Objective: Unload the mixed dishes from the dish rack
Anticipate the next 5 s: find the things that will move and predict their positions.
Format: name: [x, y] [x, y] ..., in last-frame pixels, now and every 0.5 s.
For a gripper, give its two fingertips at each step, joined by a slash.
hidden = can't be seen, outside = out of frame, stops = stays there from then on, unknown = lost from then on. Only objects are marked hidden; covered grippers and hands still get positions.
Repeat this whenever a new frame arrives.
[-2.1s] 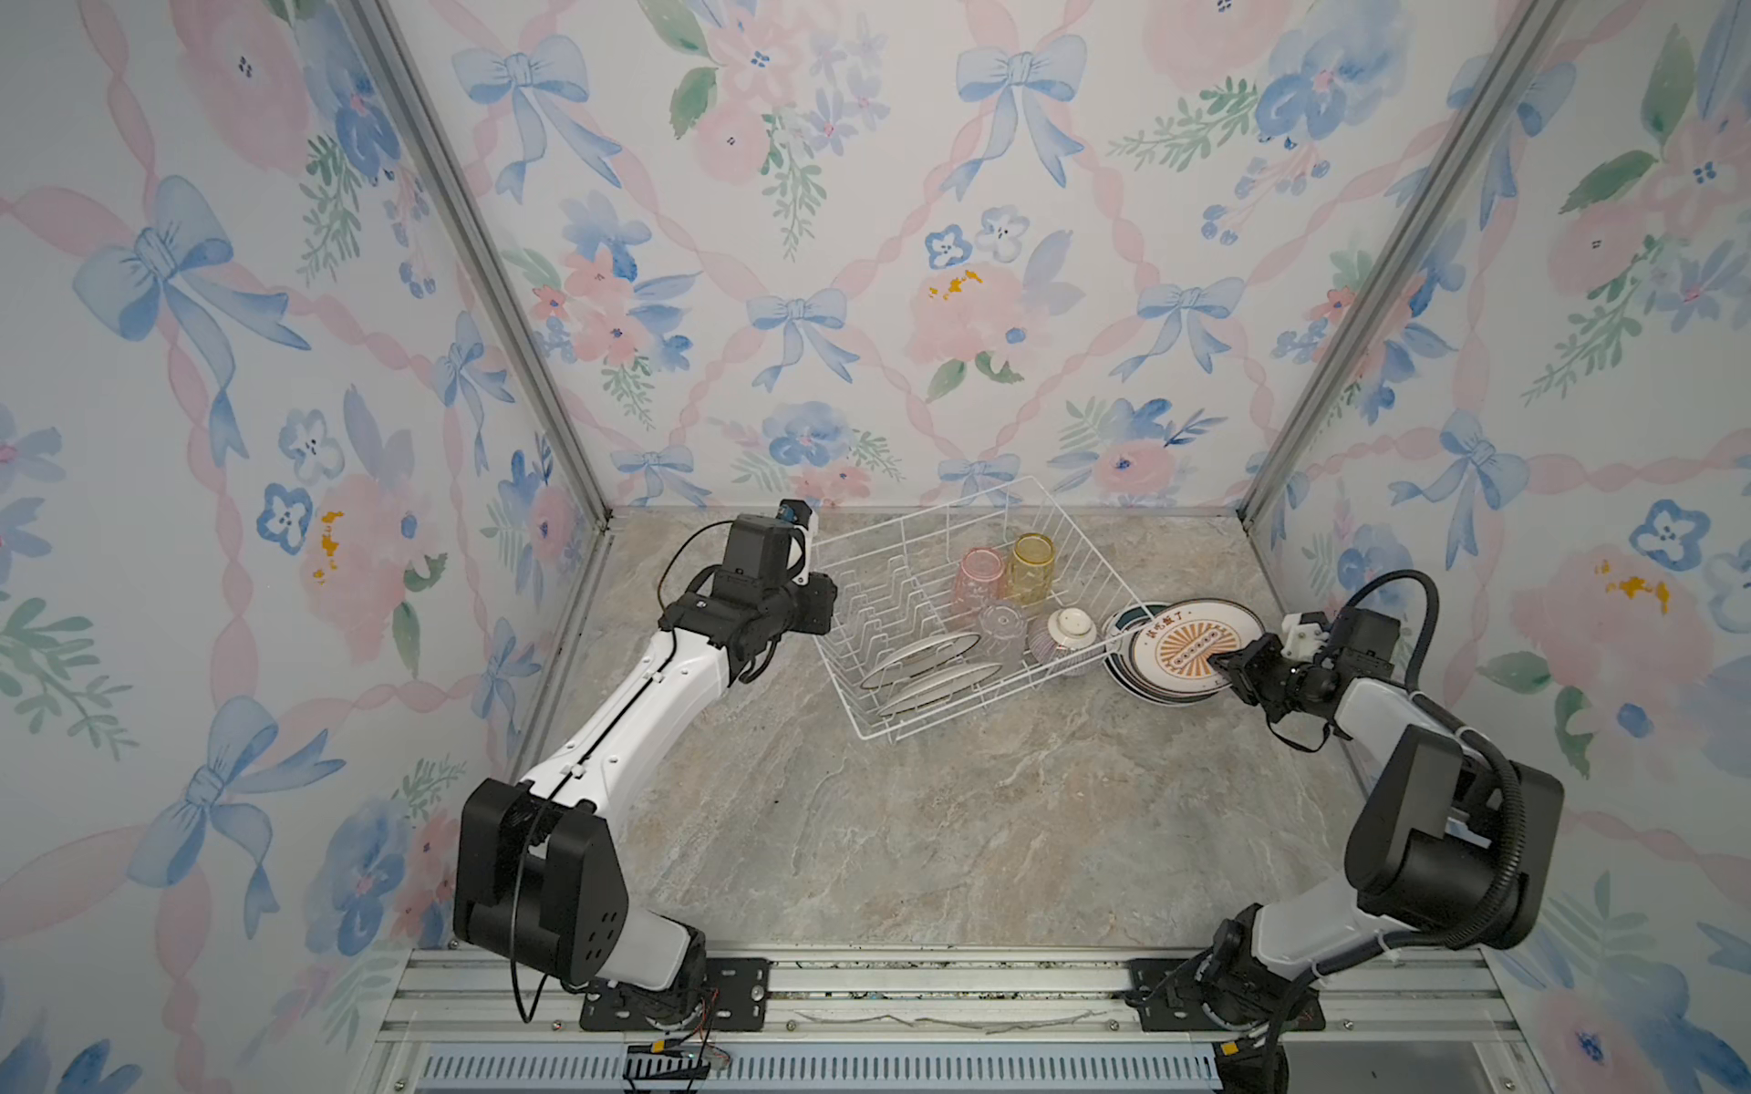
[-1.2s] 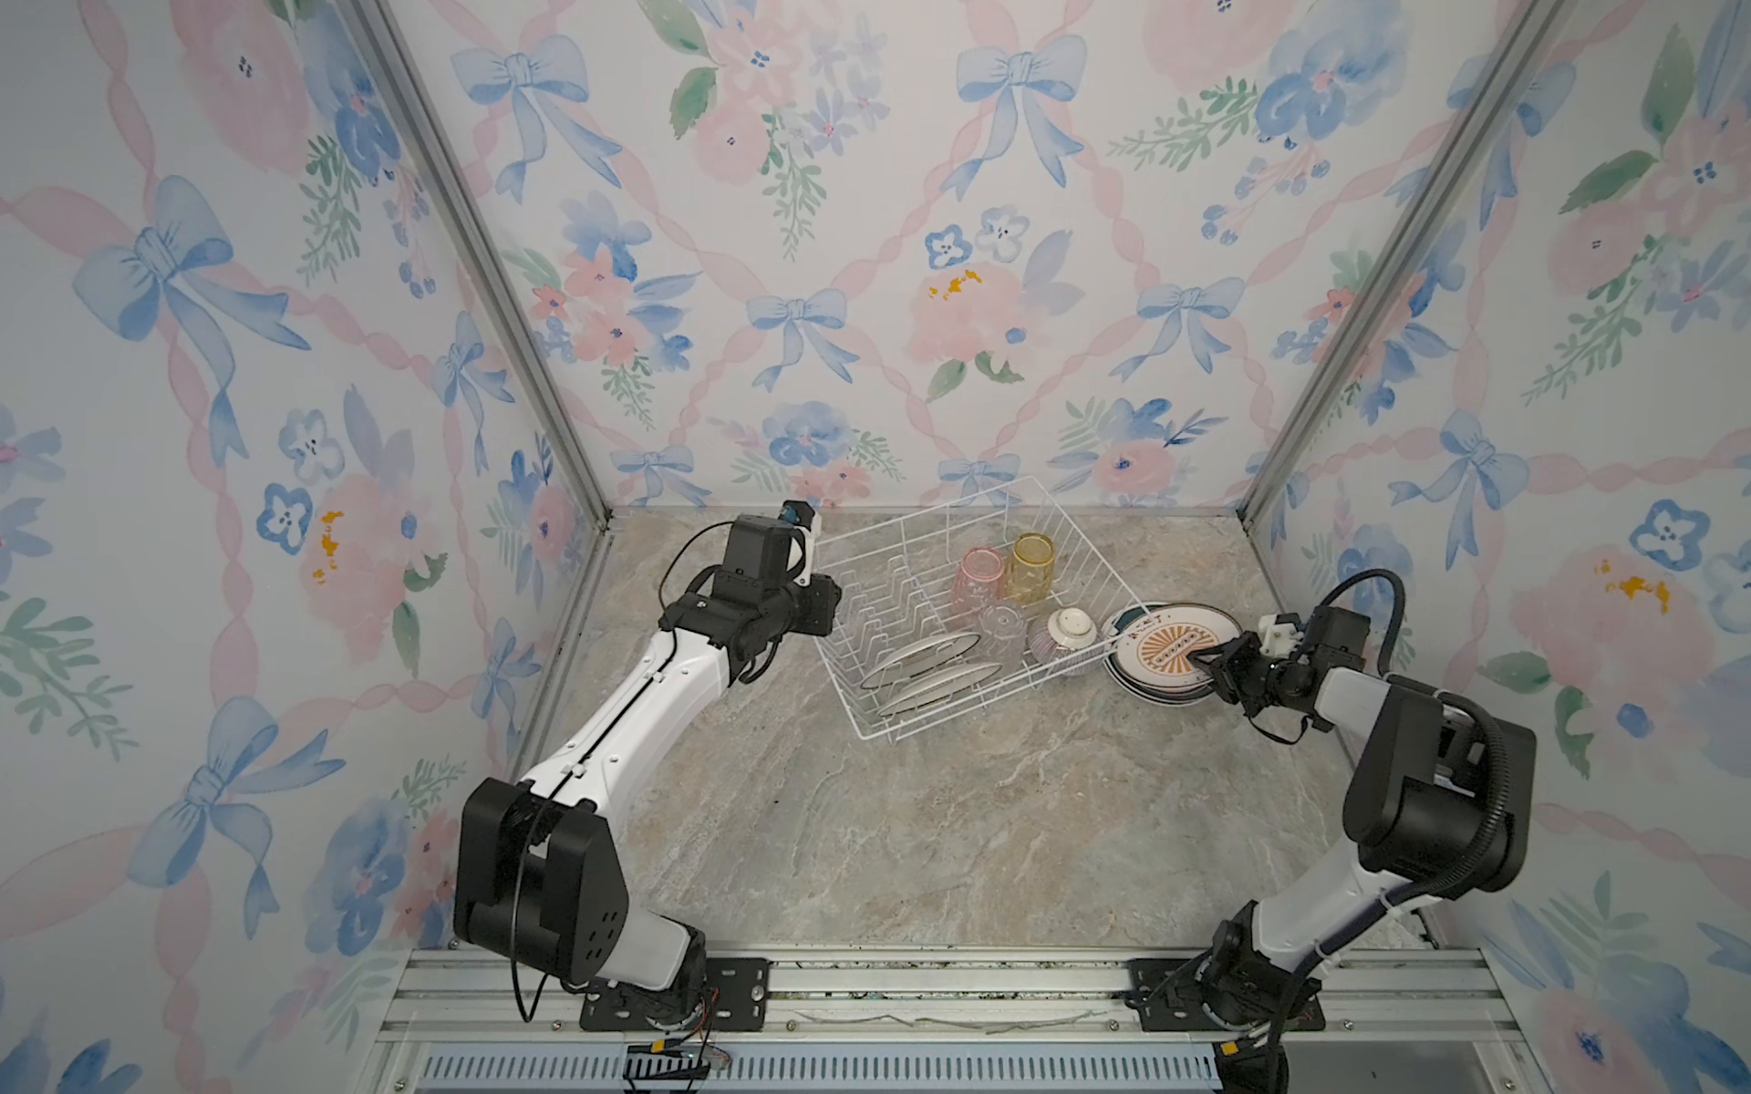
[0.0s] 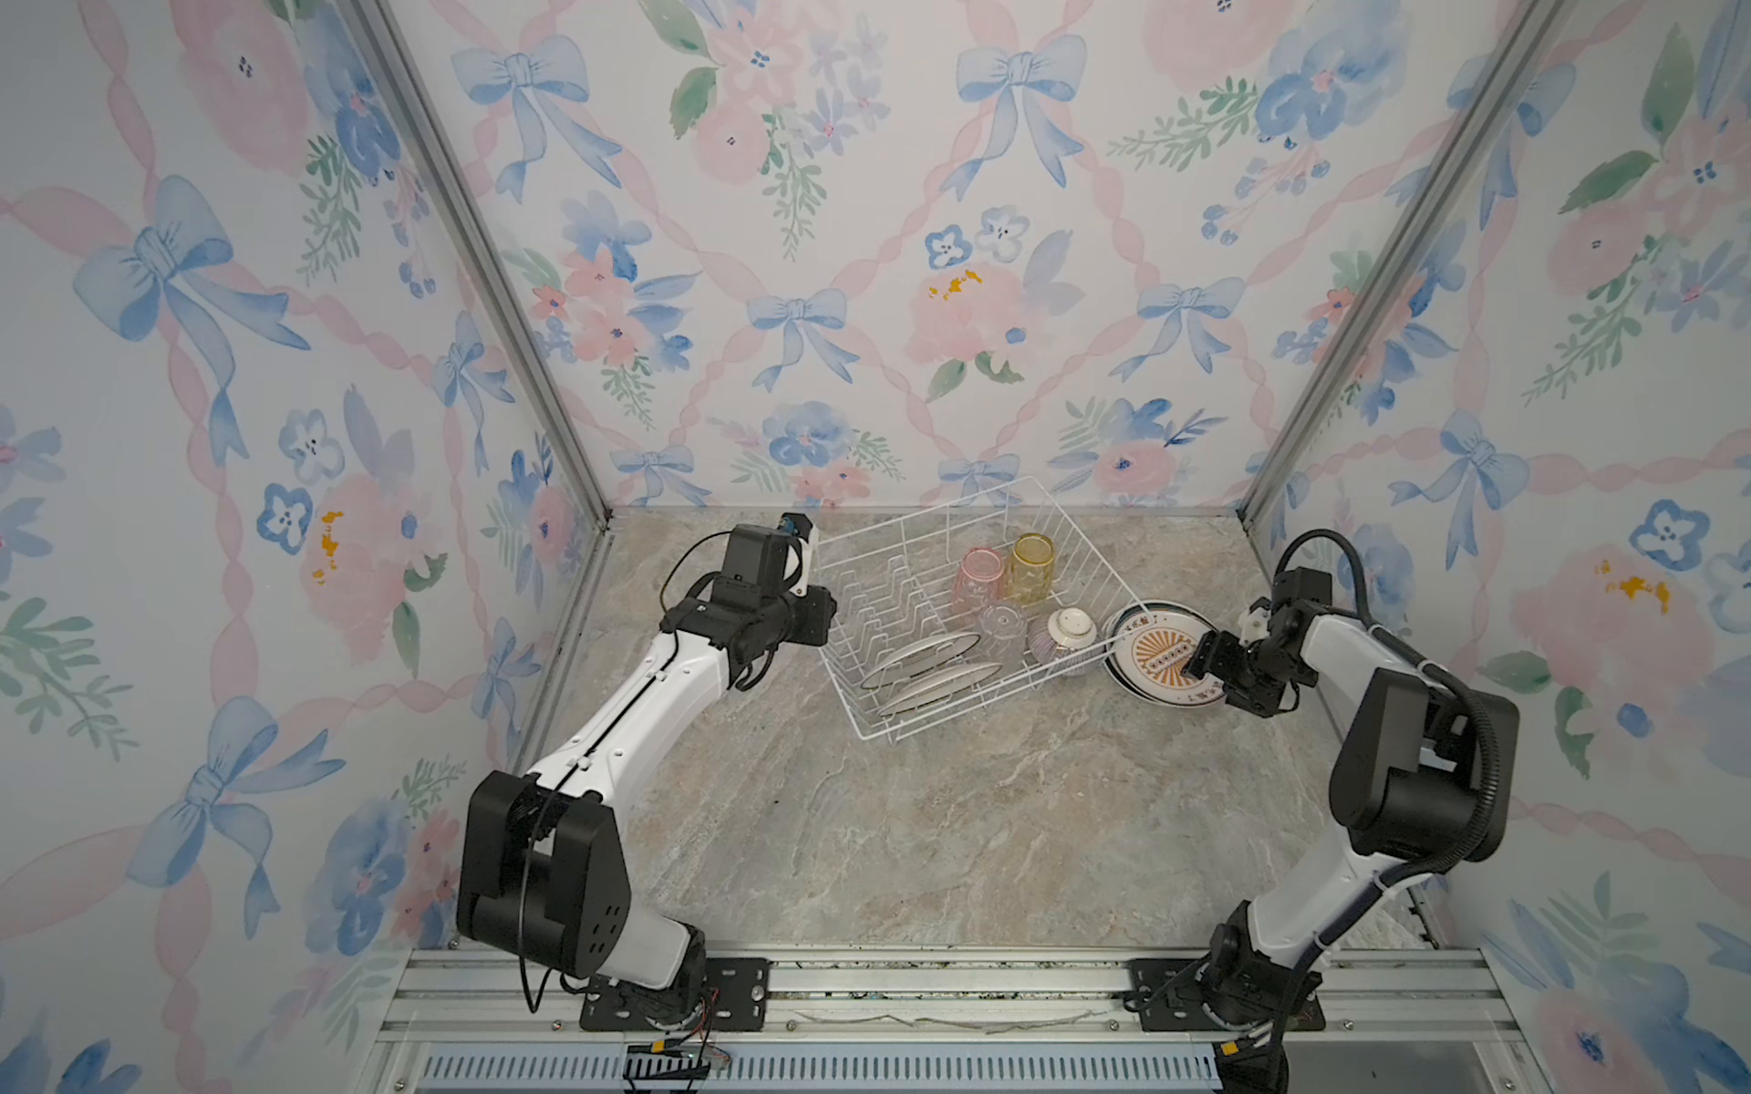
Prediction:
white plate with dark rim: [922, 656] [922, 656] [922, 656] [922, 656] [922, 656] [922, 656] [898, 656] [864, 654] stops
white plate with dark rim: [936, 686] [936, 686] [936, 686] [936, 686] [936, 686] [936, 686] [907, 686] [865, 686] stops
white wire dish rack: [960, 613] [960, 613] [960, 613] [960, 613] [960, 613] [960, 613] [943, 613] [922, 613] stops
clear glass cup: [999, 635] [999, 635] [999, 635] [999, 635] [999, 635] [999, 635] [980, 640] [951, 650] stops
small white bowl: [1072, 629] [1072, 629] [1072, 629] [1072, 629] [1072, 629] [1072, 629] [1052, 640] [1024, 659] stops
robot's left gripper: [812, 606]/[831, 608] [809, 615]/[828, 617] [804, 622]/[823, 625] [800, 634]/[816, 635] [797, 657]/[814, 657] [800, 661]/[816, 662] [785, 643]/[802, 643] [800, 629]/[818, 633] [825, 629]/[851, 647] [843, 624]/[865, 650] [855, 629]/[855, 629]
robot's right gripper: [1182, 673]/[1225, 699] [1177, 663]/[1222, 691] [1200, 660]/[1250, 689] [1174, 598]/[1212, 614] [1120, 592]/[1158, 604] [1113, 596]/[1134, 603] [1101, 606]/[1106, 607] [1074, 642]/[1093, 646] [1084, 628]/[1118, 633] [1101, 618]/[1135, 623] [1113, 621]/[1147, 628]

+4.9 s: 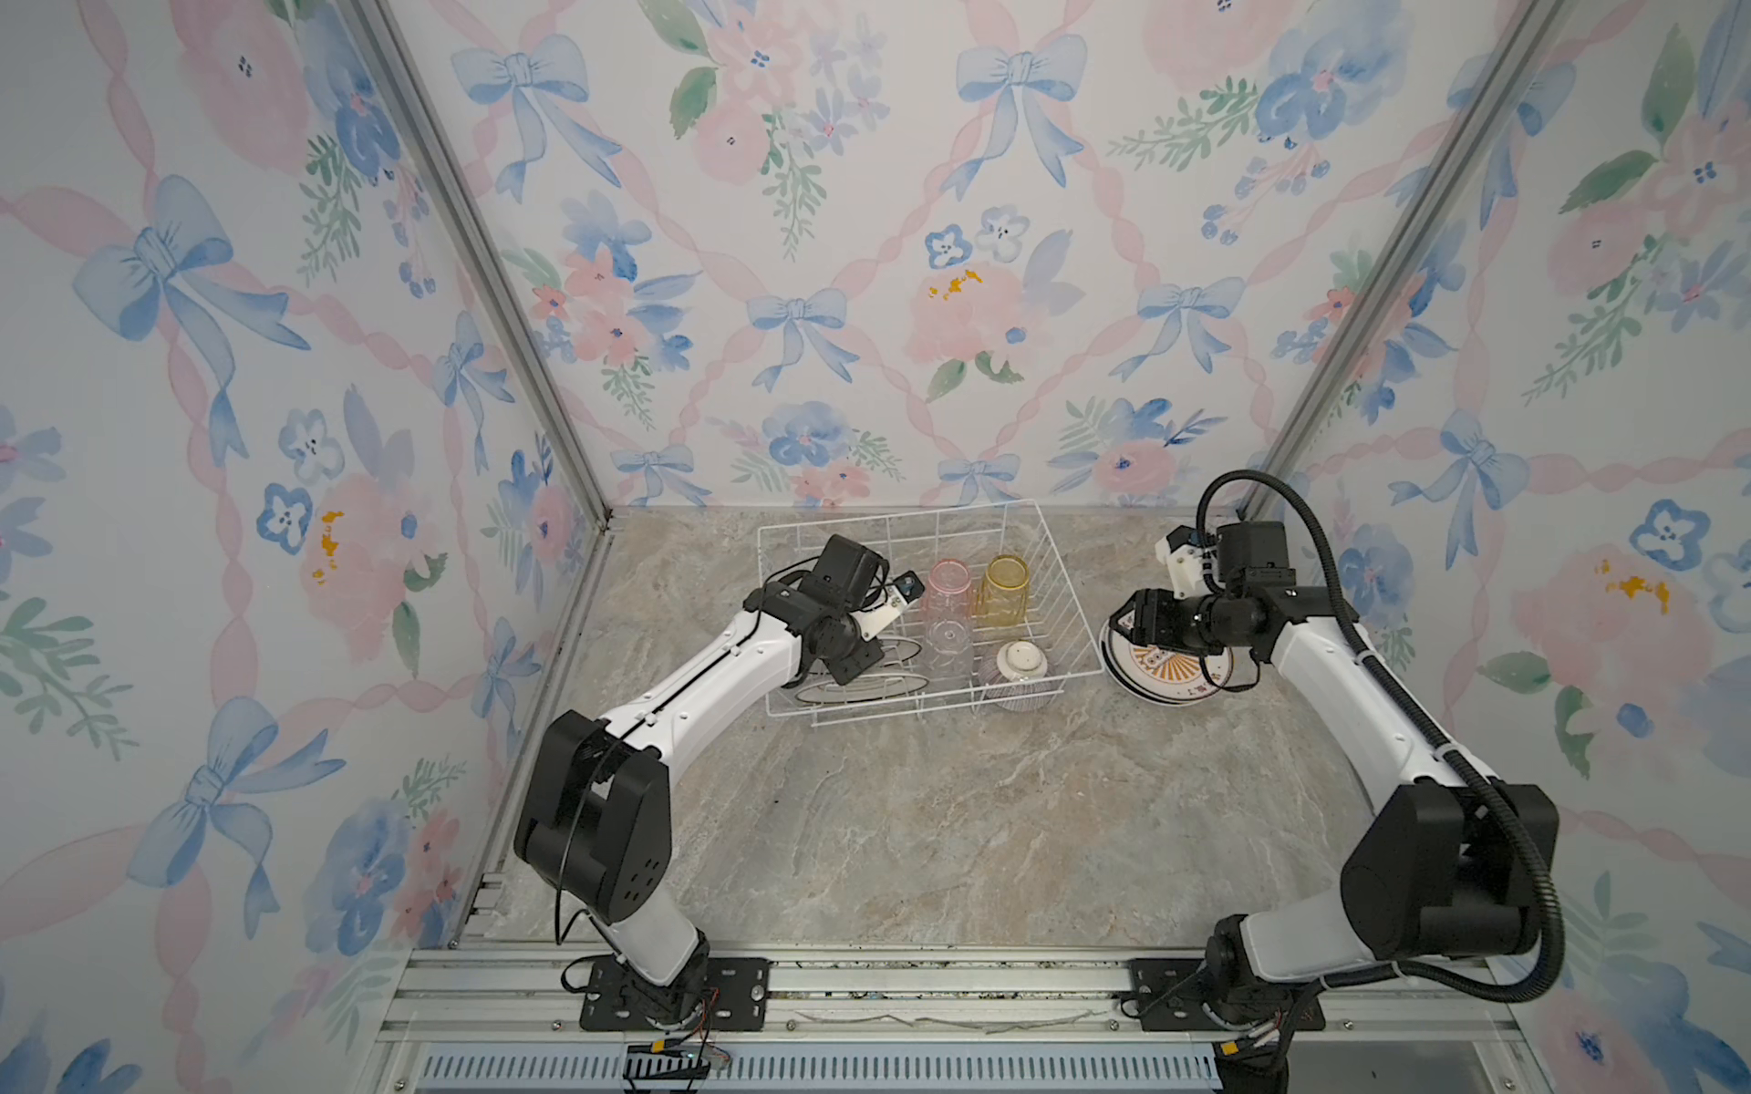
white plate with dark rim: [859, 654] [875, 651] [865, 610] [881, 578] [927, 558] [973, 553] [1024, 560] [1087, 548] [1183, 586] [1195, 622] [1178, 636]
white plate with dark rim: [859, 686] [908, 681] stops
small white bowl: [1020, 662] [1032, 626] stops
robot's left gripper: [852, 636]/[863, 651] [860, 630]/[860, 630] [853, 616]/[853, 616] [823, 548]/[823, 548] [872, 529]/[872, 529] [919, 547]/[919, 547] [966, 566]/[966, 566] [970, 561]/[983, 565] [890, 538]/[916, 547] [857, 562]/[885, 572] [851, 566]/[879, 575]
robot's right gripper: [1112, 622]/[1146, 629] [1112, 620]/[1146, 628] [1110, 618]/[1143, 625] [1091, 610]/[1119, 616] [1050, 611]/[1064, 611] [1037, 589]/[1046, 587] [1032, 570]/[1037, 570] [1052, 569]/[1053, 570] [1248, 590]/[1250, 593] [1206, 635]/[1208, 640] [1189, 640]/[1193, 649]

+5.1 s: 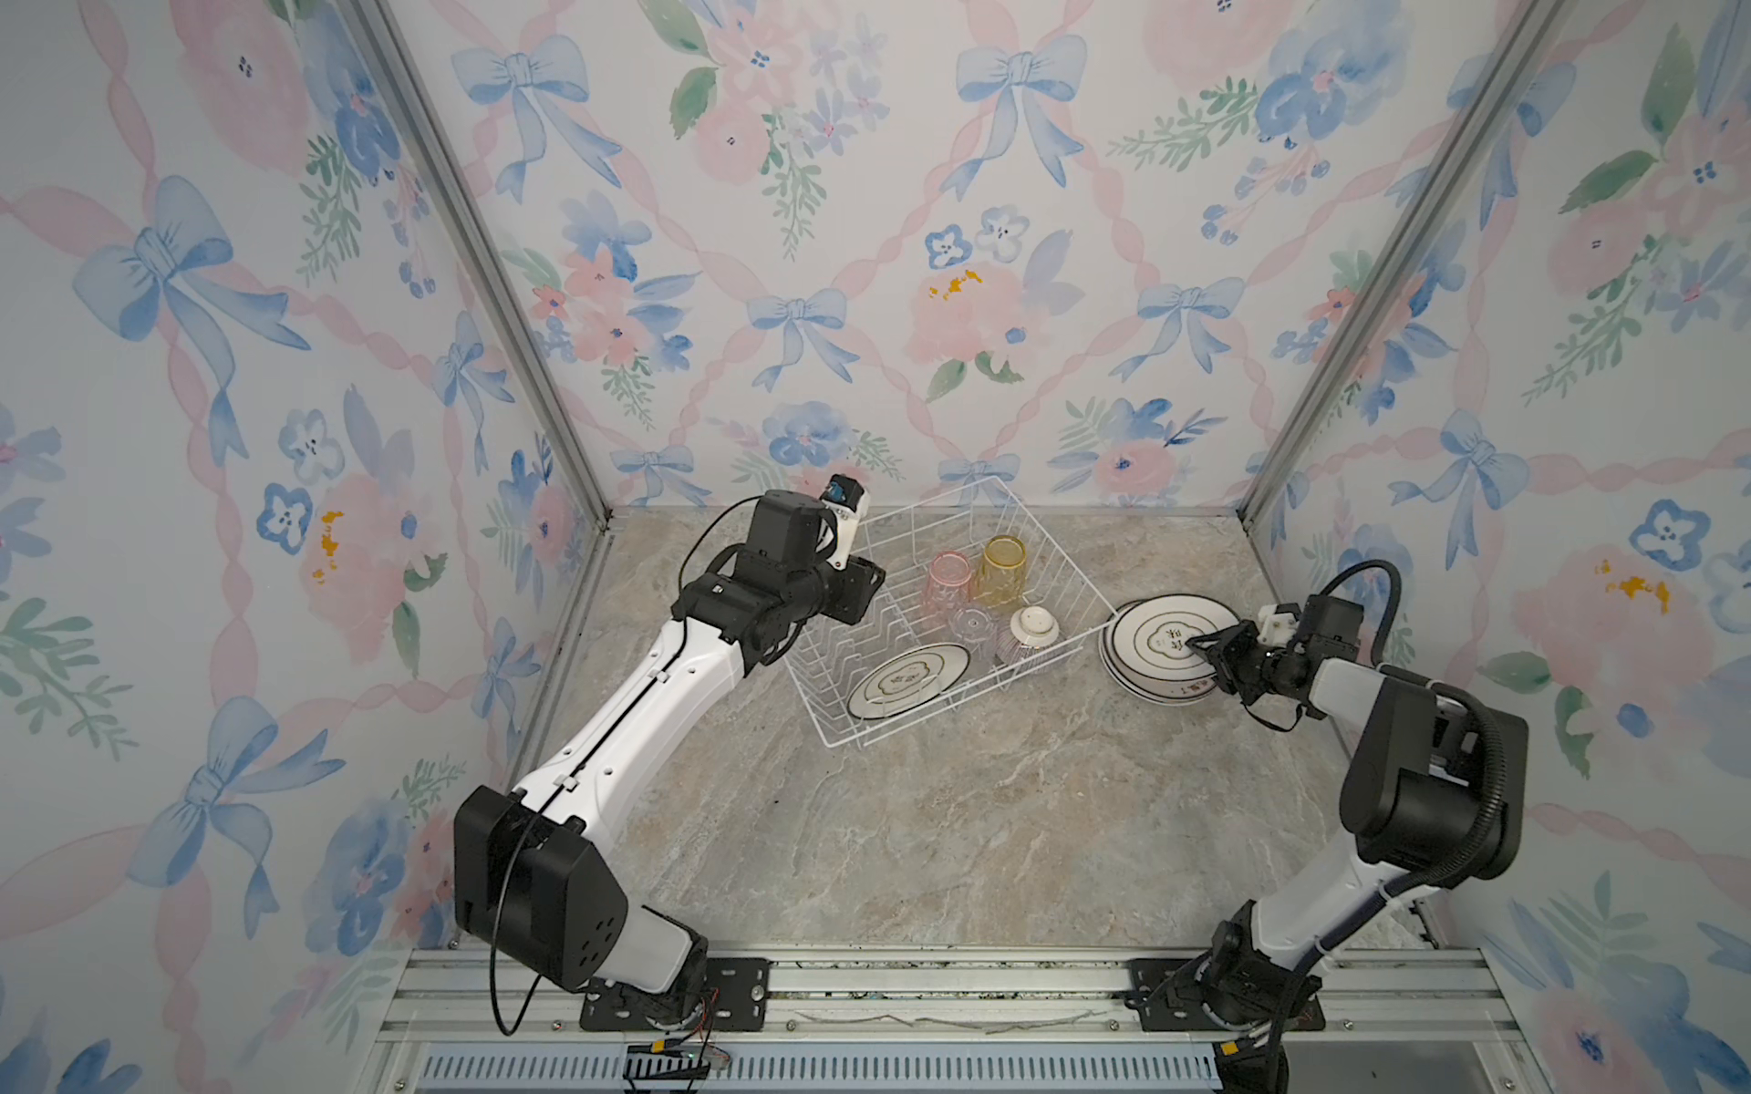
white plate with dark rim: [908, 681] [908, 681] [908, 681] [908, 681] [908, 681] [908, 680] [908, 675] [909, 665] [908, 625] [901, 592] [927, 583]
robot's left gripper: [851, 567]/[879, 576] [849, 575]/[877, 585] [848, 582]/[876, 592] [870, 609]/[896, 623] [886, 647]/[914, 671] [890, 658]/[905, 671] [889, 659]/[893, 662] [882, 654]/[883, 655] [871, 624]/[871, 624] [858, 591]/[858, 591] [881, 591]/[881, 591]
robot's right gripper: [1187, 641]/[1194, 655] [1184, 650]/[1214, 679] [1177, 677]/[1224, 701] [1186, 670]/[1238, 695] [1203, 624]/[1261, 653] [1202, 629]/[1261, 659] [1199, 632]/[1257, 661] [1192, 630]/[1249, 659] [1163, 626]/[1217, 651] [1117, 602]/[1159, 616] [1062, 603]/[1084, 608]

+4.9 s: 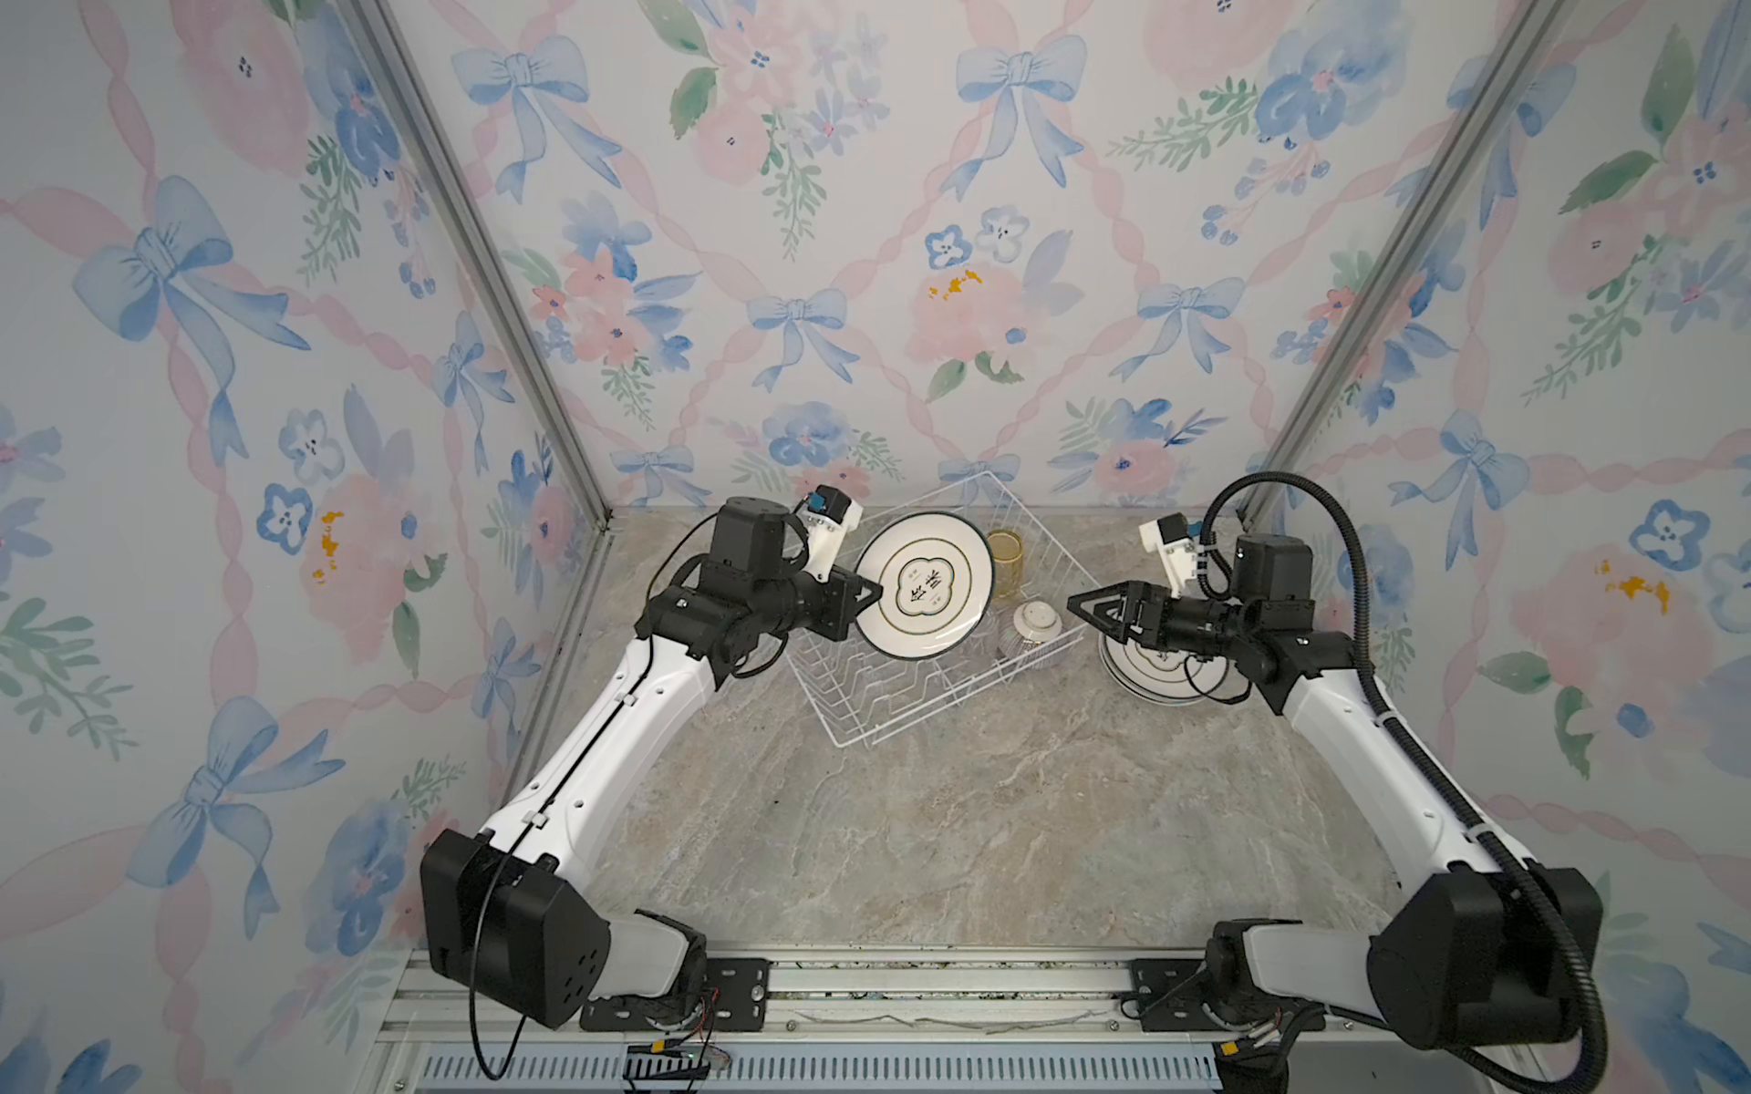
white plate with dark rim: [922, 583] [963, 583] [985, 592] [1039, 594] [1177, 577] [1198, 615] [1182, 633] [1172, 641] stops
robot's left gripper: [876, 591]/[876, 591] [917, 596]/[917, 596] [957, 613]/[957, 613] [954, 601]/[967, 604] [882, 593]/[905, 598] [830, 606]/[856, 609] [828, 606]/[854, 610] [828, 609]/[854, 613] stops
robot's right gripper: [1069, 603]/[1093, 610] [1038, 592]/[1051, 593] [1016, 597]/[1021, 598] [1031, 596]/[1033, 596] [1196, 575]/[1199, 578] [1216, 625]/[1219, 629] [1192, 636]/[1194, 641] [1185, 638]/[1199, 661] [1192, 650]/[1227, 681] [1171, 669]/[1219, 696] [1166, 664]/[1218, 689]

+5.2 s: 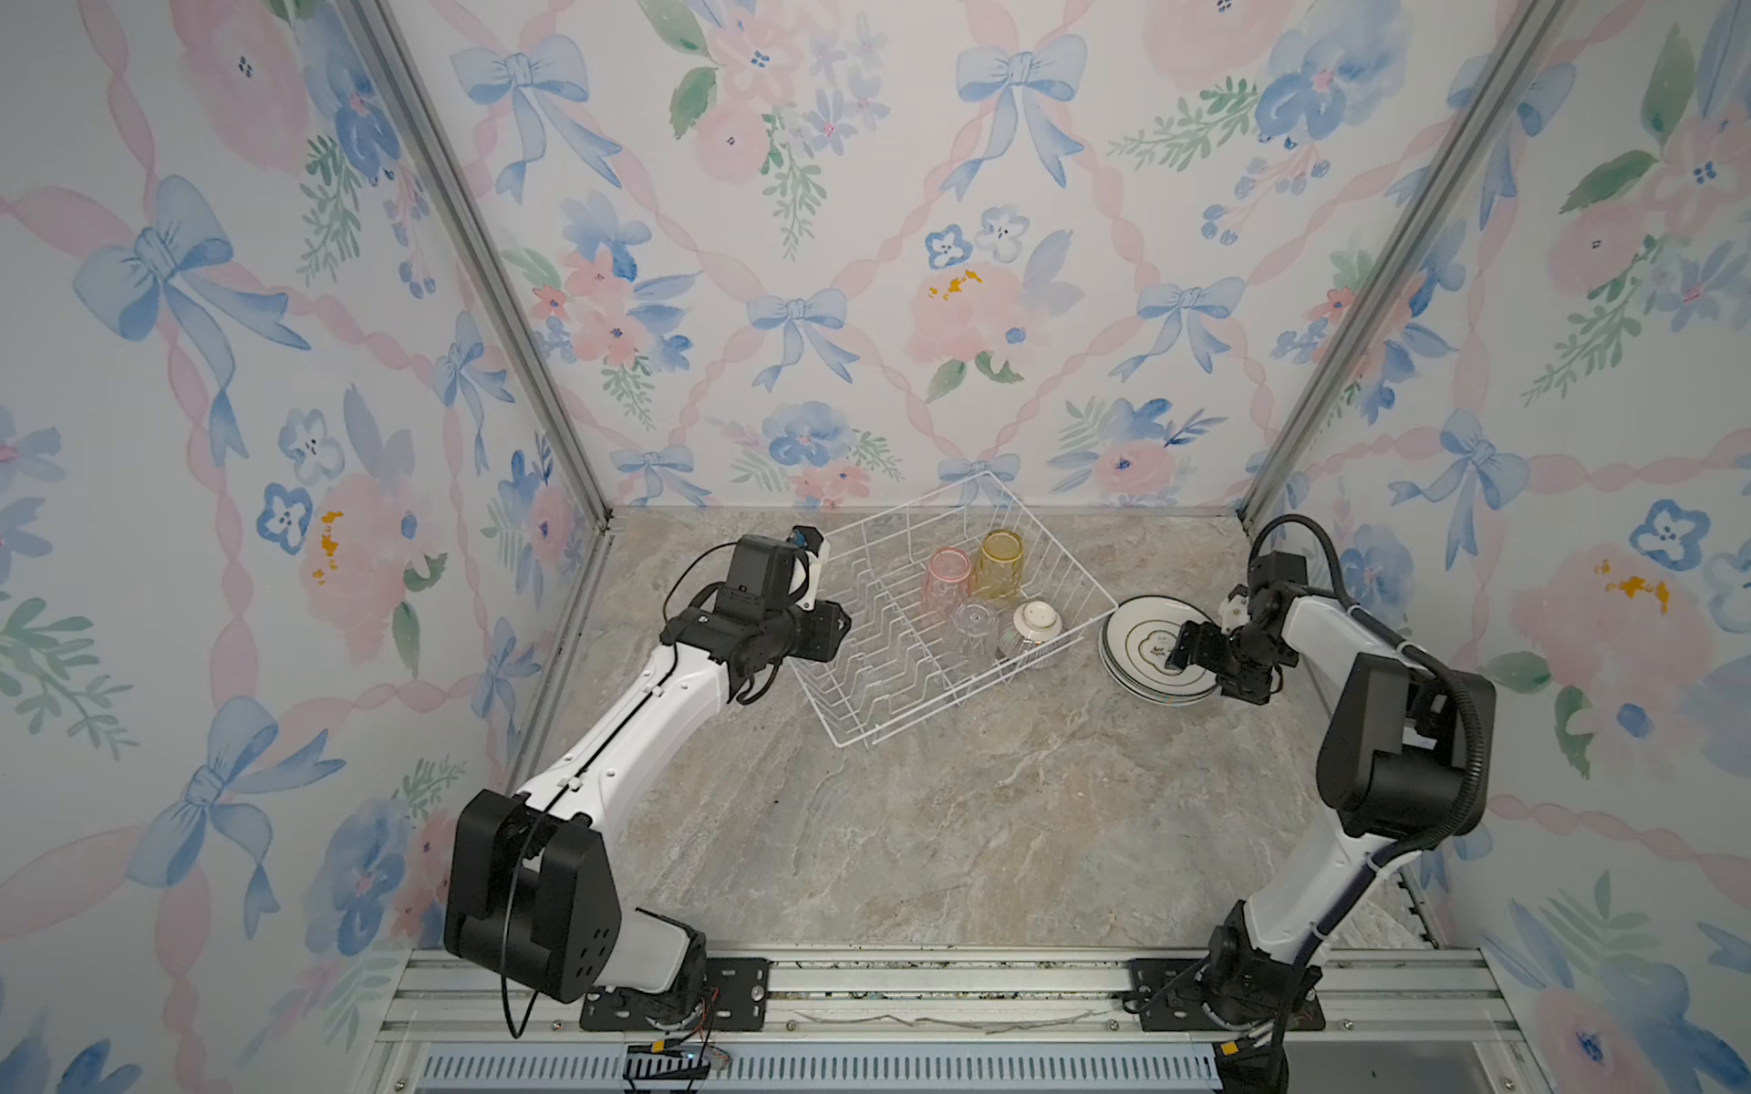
yellow glass cup: [999, 563] [999, 563] [999, 563] [999, 563] [997, 561] [993, 557] [1007, 583] [1007, 588] stops
clear glass cup: [977, 632] [977, 632] [977, 632] [977, 632] [967, 628] [928, 617] [933, 640] [934, 648] [935, 656] stops
small white bowl: [1037, 621] [1037, 621] [1037, 621] [1037, 621] [1029, 619] [997, 619] [1001, 648] [1003, 663] [1005, 677] [1007, 692] [1007, 692]
robot's left gripper: [819, 621]/[845, 625] [777, 647]/[802, 648] [765, 679]/[794, 679] [768, 684]/[795, 682] [777, 675]/[802, 673] [773, 672]/[796, 670] [766, 679]/[780, 677] [757, 689]/[779, 686] [821, 616]/[857, 623] [901, 618]/[940, 634] [905, 628]/[963, 657]
robot's right gripper: [1168, 665]/[1222, 691] [1217, 622]/[1274, 645] [1105, 597]/[1151, 606] [1082, 587]/[1120, 595] [1080, 593]/[1092, 597] [1071, 608]/[1073, 608] [1074, 649]/[1076, 649] [1061, 672]/[1081, 673] [1059, 634]/[1108, 637] [1071, 618]/[1124, 623] [1078, 618]/[1131, 626]

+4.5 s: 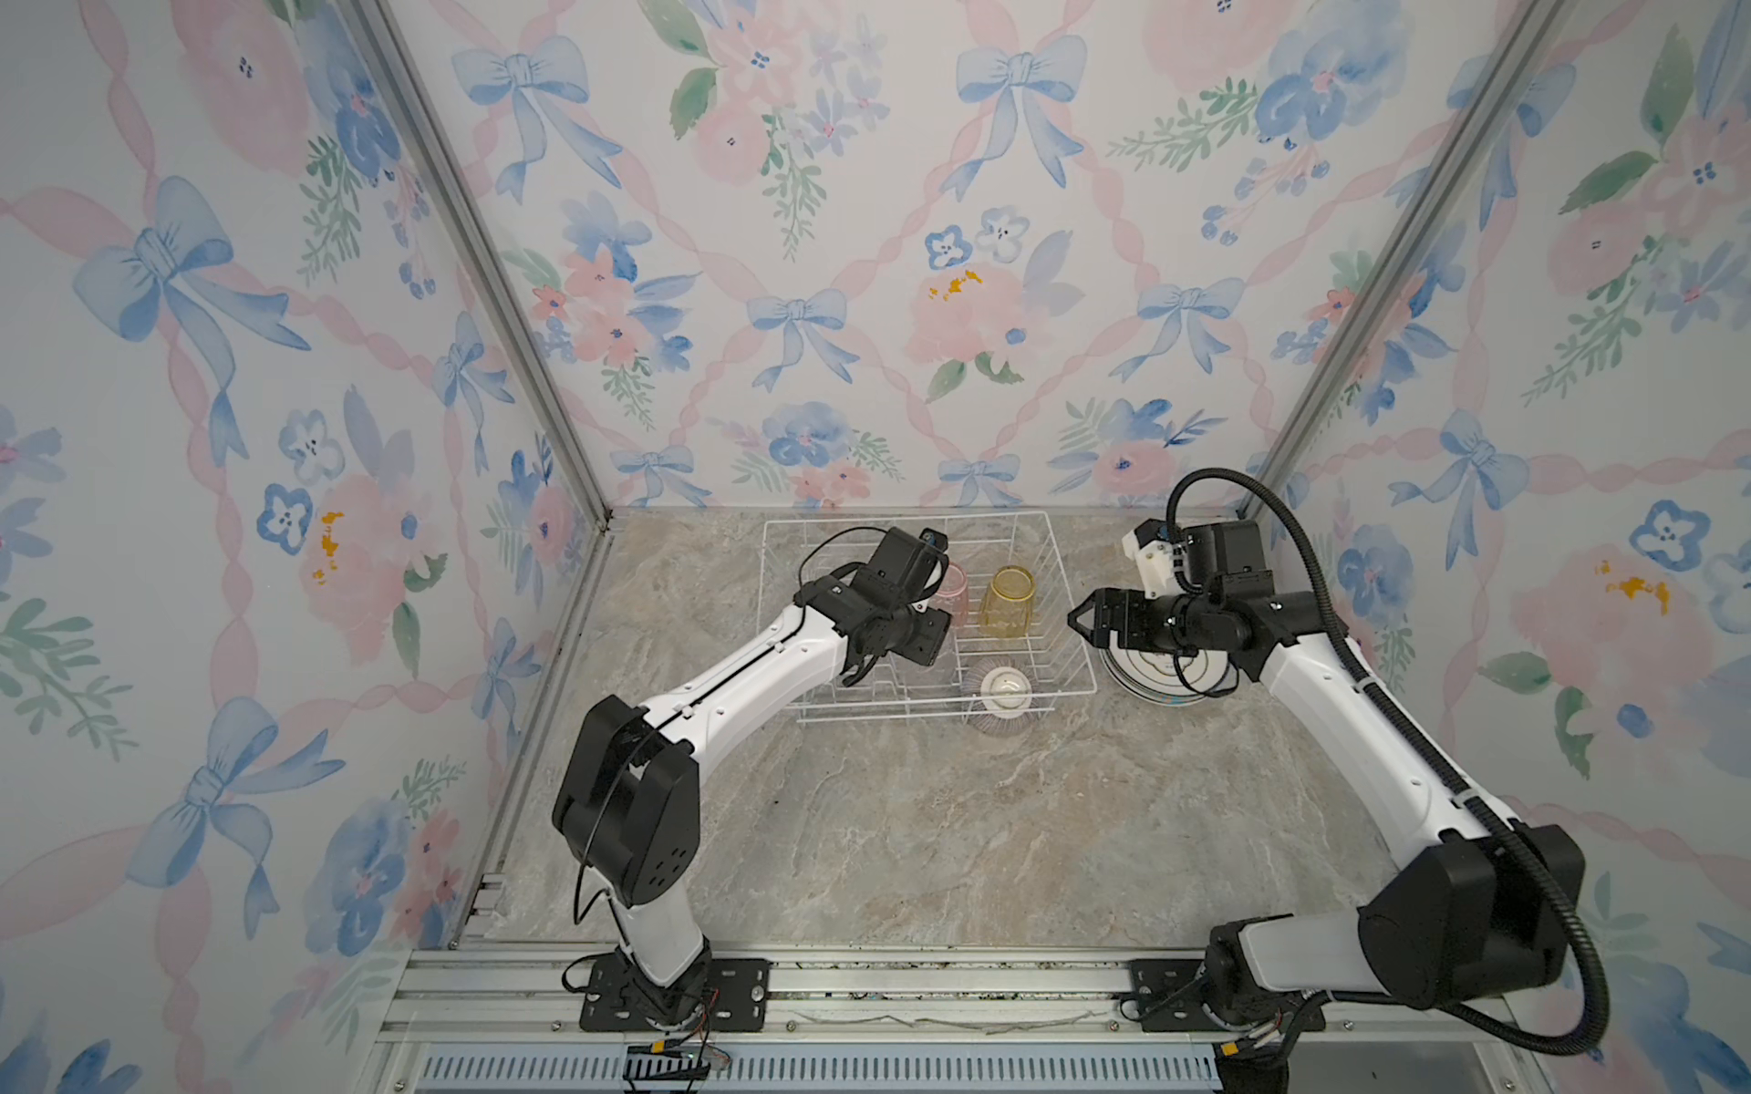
clear glass cup: [936, 665] [936, 665] [936, 664] [936, 657] [935, 648] [935, 635] [945, 618] [959, 601] [967, 587] [975, 573] [964, 560]
robot's left gripper: [901, 618]/[940, 634] [905, 628]/[963, 657] [908, 635]/[958, 660] [909, 637]/[948, 656] [916, 634]/[945, 648] [908, 629]/[938, 641] [916, 607]/[947, 618] [931, 599]/[958, 605] [950, 586]/[970, 589] [954, 580]/[968, 579] [940, 567]/[955, 571]
robot's right gripper: [1071, 618]/[1124, 623] [1078, 618]/[1131, 626] [1079, 617]/[1131, 625] [1079, 619]/[1130, 630] [1075, 617]/[1122, 629] [1033, 620]/[1070, 629] [1003, 621]/[1029, 630] [993, 612]/[1005, 622] [984, 592]/[986, 601] [987, 574]/[987, 575] [980, 569]/[980, 568]

